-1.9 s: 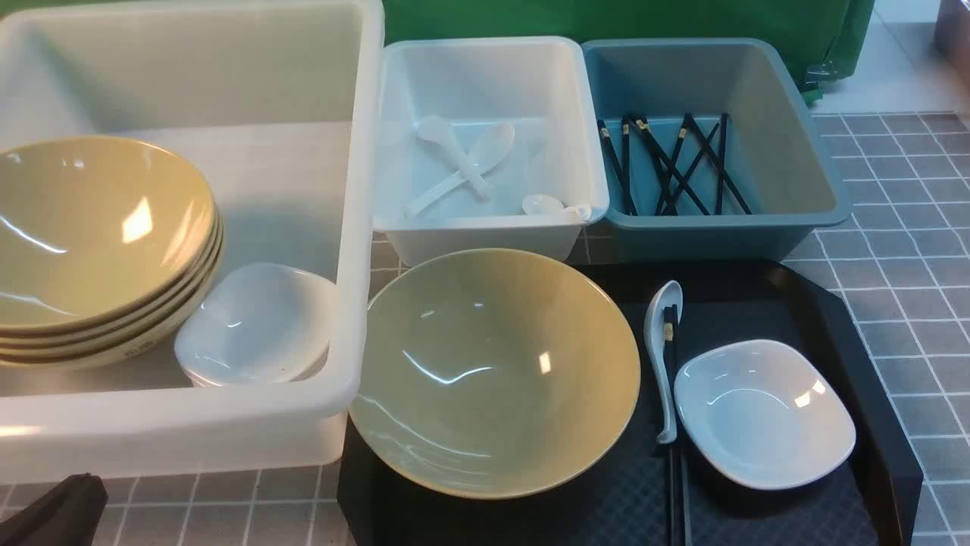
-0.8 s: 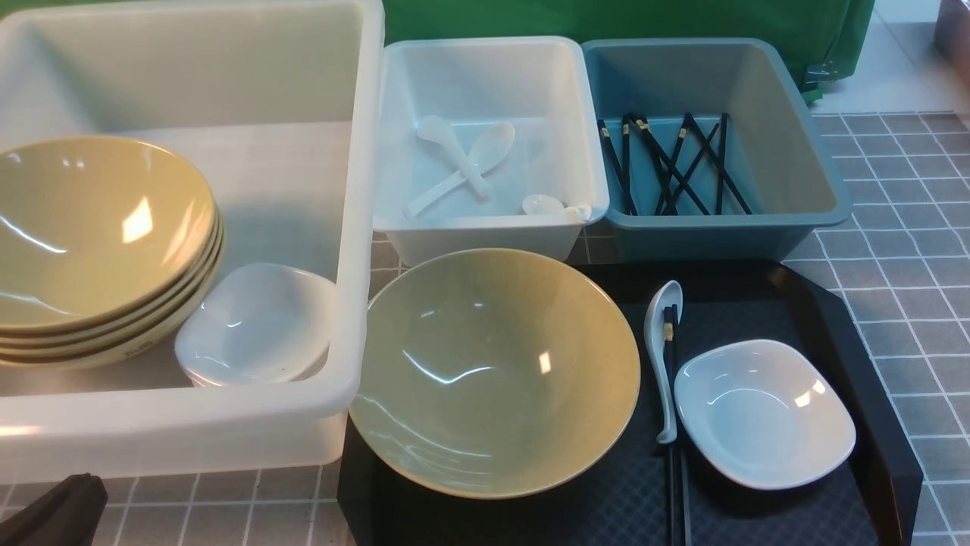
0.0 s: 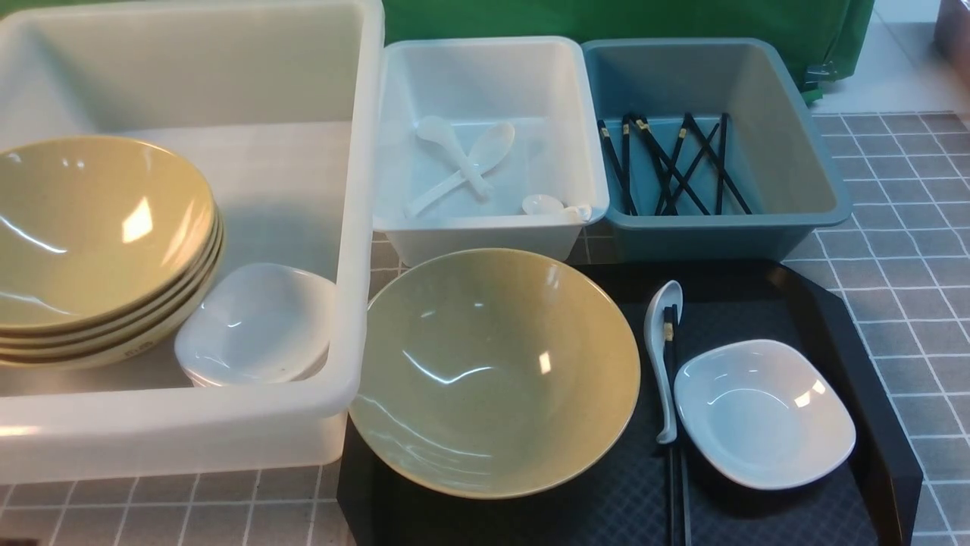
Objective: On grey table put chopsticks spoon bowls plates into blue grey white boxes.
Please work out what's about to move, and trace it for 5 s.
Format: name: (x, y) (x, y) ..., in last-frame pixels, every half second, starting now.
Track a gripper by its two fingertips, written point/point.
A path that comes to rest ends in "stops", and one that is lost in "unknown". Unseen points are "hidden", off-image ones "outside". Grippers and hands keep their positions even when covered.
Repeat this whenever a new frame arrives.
large beige bowl: (494, 373) (494, 373) (494, 373) (494, 373) (494, 373) (560, 393) (578, 397) (579, 397) (581, 367) (603, 217) (154, 147)
white soup spoon: (662, 356) (662, 356) (662, 356) (662, 356) (662, 356) hidden (662, 356) (662, 356) hidden (644, 346) (658, 348)
robot's left gripper: outside outside outside (392, 188)/(392, 188) (553, 346)/(553, 347) (662, 446)/(663, 446) (583, 299)/(603, 319) (482, 305)/(525, 342) (519, 313)/(525, 319) (478, 102)/(480, 103) outside
robot's right gripper: outside outside outside outside outside (968, 434)/outside (968, 432)/outside (968, 431)/outside (968, 431)/outside (967, 439)/outside (965, 444)/outside

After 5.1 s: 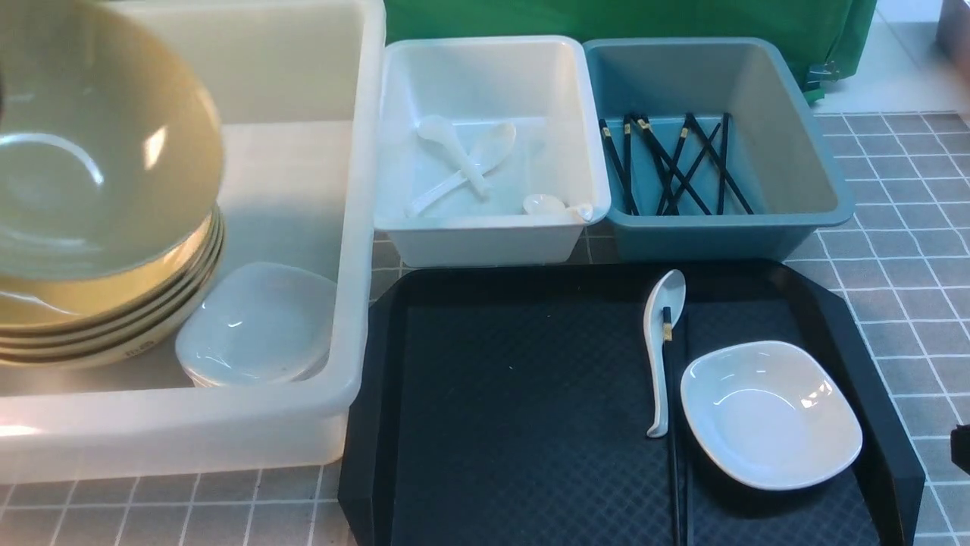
large beige bowl: (64, 133) (64, 217) stops
small white square dish: (770, 414) (770, 414) (770, 414) (770, 414) (772, 392) (758, 389) (764, 390) (770, 390) (746, 334) (746, 318) (734, 315)
robot's left gripper: outside outside outside (247, 387)/(247, 387) (173, 474)/(174, 474) (157, 452)/(158, 453) (156, 451)/(157, 451) stops
robot's right gripper: (965, 443)/outside (966, 438)/outside (924, 444)/(936, 442) (806, 398)/(858, 381) (764, 396)/(811, 380) (764, 368)/(811, 356) (754, 390)/(816, 385) (792, 416)/(859, 408) (763, 397)/(829, 403) (752, 345)/(814, 366) (744, 343)/(802, 372)

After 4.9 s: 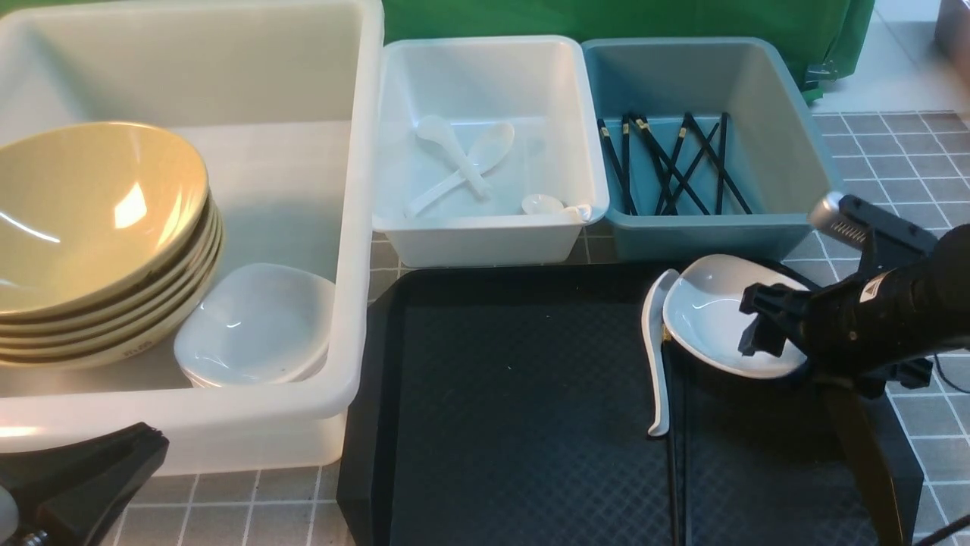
large beige bowl: (64, 220) (64, 220) (64, 220) (64, 220) (64, 220) (64, 220) (64, 220) (62, 220) (42, 215) (30, 211) (33, 212)
small white square dish: (740, 315) (709, 315) (536, 195) (408, 193) (310, 271) (252, 317) (252, 318) (252, 318) (251, 320) (245, 322) (239, 322)
white soup spoon: (658, 349) (634, 346) (626, 340) stops
black chopstick: (671, 428) (656, 426) (637, 425) (629, 425) stops
robot's left gripper: (153, 445)/(154, 446) (150, 442)/(150, 442) outside outside outside outside outside (177, 174)/(178, 174) (201, 246)/(201, 246) (167, 214)/(167, 214) (118, 200)/(118, 200)
robot's right gripper: (747, 343)/(806, 372) (765, 331)/(778, 334) (730, 178)/(737, 176) (291, 201)/(296, 194) (274, 280)/(284, 261) (346, 49)/outside (689, 243)/(739, 210) (747, 431)/(774, 404) (846, 499)/(849, 496) (844, 495)/(848, 492) (778, 464)/(801, 454)

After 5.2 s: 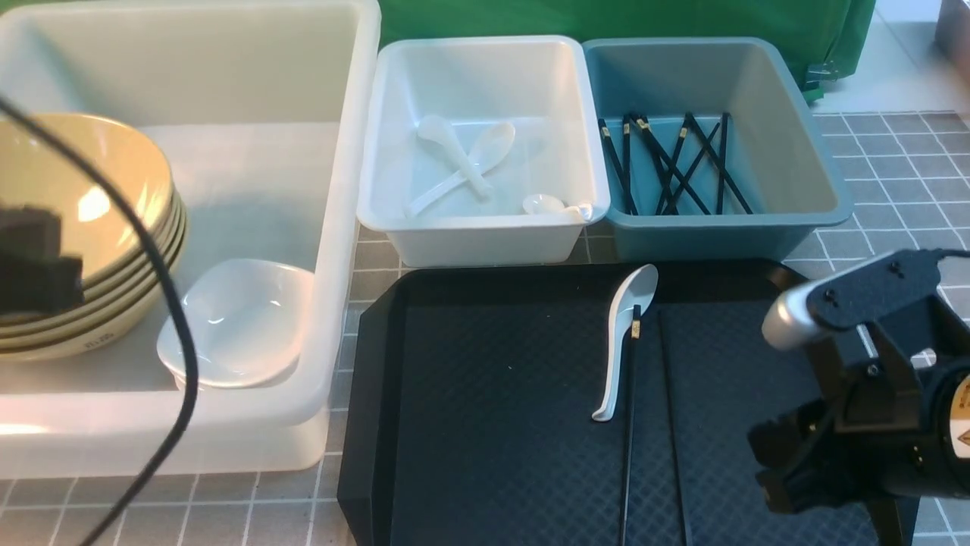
small white square dish: (239, 322) (239, 322) (248, 321) (259, 320) stops
white soup spoon: (623, 338) (623, 338) (623, 338) (623, 338) (623, 338) (623, 338) (617, 337) (590, 304) (518, 127) (524, 144) (512, 166)
black chopstick: (629, 425) (629, 425) (629, 425) (629, 425) (629, 425) (629, 425) (641, 426) (671, 429) stops
robot's left gripper: (45, 245)/(45, 245) (158, 329)/(158, 329) (328, 350)/(328, 350) (249, 260)/(249, 260) (163, 467)/(163, 468) (165, 459)/(166, 459) (163, 458)/(163, 458) stops
robot's right gripper: (754, 438)/(783, 425) (730, 445)/(758, 432) (742, 466)/(769, 452) (701, 428)/(736, 414) (570, 347)/(606, 336) (570, 333)/(601, 321) (592, 350)/(622, 338) (597, 345)/(613, 338) (496, 108)/(515, 99) (528, 146)/(563, 141) (653, 362)/(699, 349)

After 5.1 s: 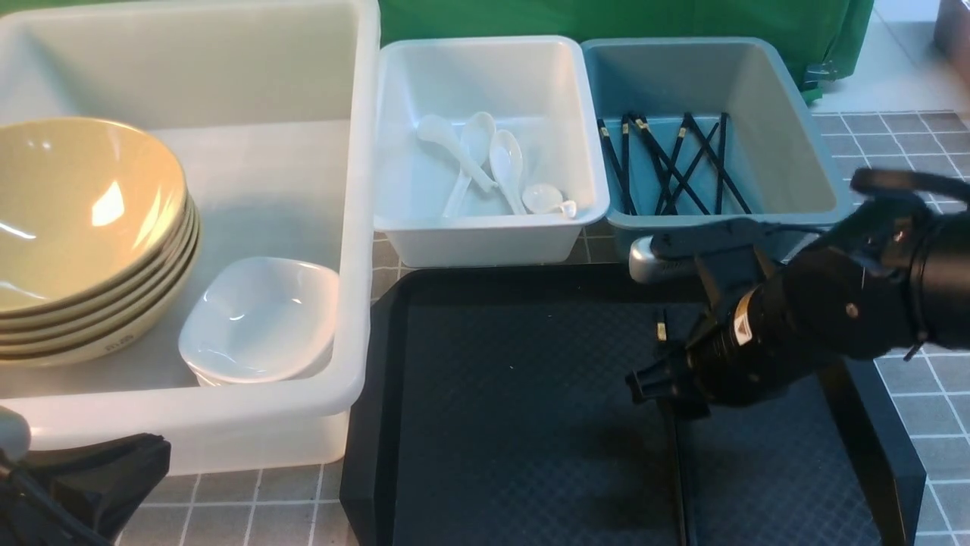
black chopstick: (671, 429) (676, 429) (630, 436) (574, 447) (548, 463) (596, 410) (697, 129) (704, 101) (687, 135) (677, 156) (677, 156)
black chopstick: (677, 431) (684, 431) (718, 425) (749, 420) (749, 420) (749, 420) (749, 420) (753, 422) (759, 425) (747, 389) (712, 271)
robot's right gripper: (660, 395)/(706, 385) (653, 407)/(665, 402) (667, 362)/(670, 359) (667, 398)/(675, 393) (532, 478)/(574, 451) (567, 442)/(573, 436) outside (716, 101)/(759, 89) (750, 411)/(774, 394) (727, 429)/(733, 423) (650, 206)/(654, 198)

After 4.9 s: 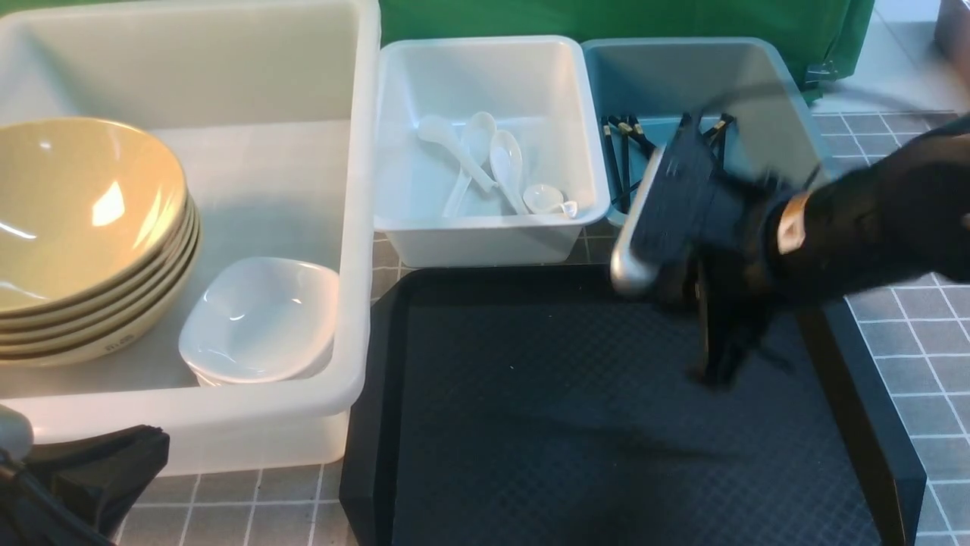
black chopstick: (715, 315) (696, 143) (681, 155) stops
robot's left gripper: (157, 446)/(157, 446) (160, 448)/(161, 449) (153, 446)/(154, 446) (153, 446)/(154, 446) (153, 446)/(154, 446) (153, 446)/(154, 446) (153, 446)/(154, 446) (156, 454)/(157, 454) (60, 491)/(61, 491) stops
robot's right gripper: (663, 297)/(666, 289) (665, 33)/(706, 19) outside outside outside outside outside stops

